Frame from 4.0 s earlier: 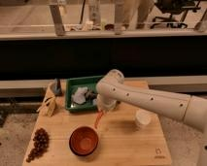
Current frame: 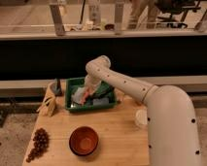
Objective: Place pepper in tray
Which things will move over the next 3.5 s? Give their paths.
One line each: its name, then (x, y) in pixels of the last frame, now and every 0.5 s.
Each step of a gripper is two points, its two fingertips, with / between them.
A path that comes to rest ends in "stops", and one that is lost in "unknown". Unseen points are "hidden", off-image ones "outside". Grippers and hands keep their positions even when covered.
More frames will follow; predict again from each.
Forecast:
red chili pepper: (85, 96) (85, 96) (86, 96) (83, 95) (82, 95) (83, 99) (81, 101) (81, 101)
robot's right gripper: (89, 90)/(88, 89) (88, 90)/(88, 89) (89, 90)/(88, 89) (90, 92)/(84, 86) (93, 96)/(81, 82) stops

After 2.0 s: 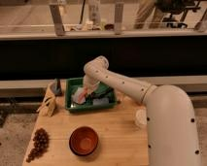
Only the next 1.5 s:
red chili pepper: (82, 95) (83, 99) (81, 101) (81, 101)

